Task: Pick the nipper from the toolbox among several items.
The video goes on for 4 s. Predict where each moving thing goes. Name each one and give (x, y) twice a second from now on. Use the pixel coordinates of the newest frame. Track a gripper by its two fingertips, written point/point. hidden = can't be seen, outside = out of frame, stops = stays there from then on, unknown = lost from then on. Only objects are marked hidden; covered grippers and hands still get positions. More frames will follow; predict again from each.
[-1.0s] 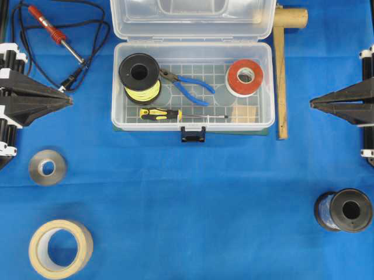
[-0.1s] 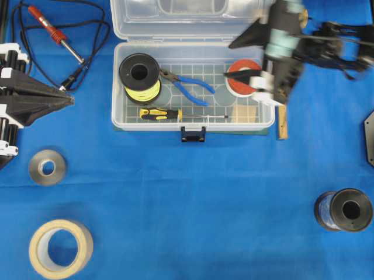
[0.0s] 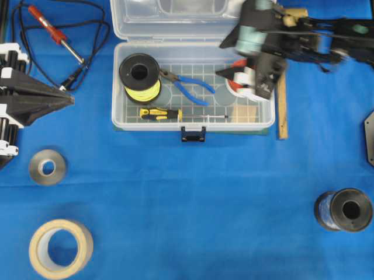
blue-handled nipper: (186, 86) (186, 86) (187, 83) (189, 72) (197, 81) (189, 151) (191, 178) stops
robot's right gripper: (214, 75)/(221, 45) (193, 89)/(199, 65) (191, 87)/(194, 77) (193, 76)/(195, 68) (215, 79)/(217, 69) (200, 162)/(200, 152) (201, 179)/(202, 170) (201, 188)/(204, 152) (256, 157)/(255, 116)

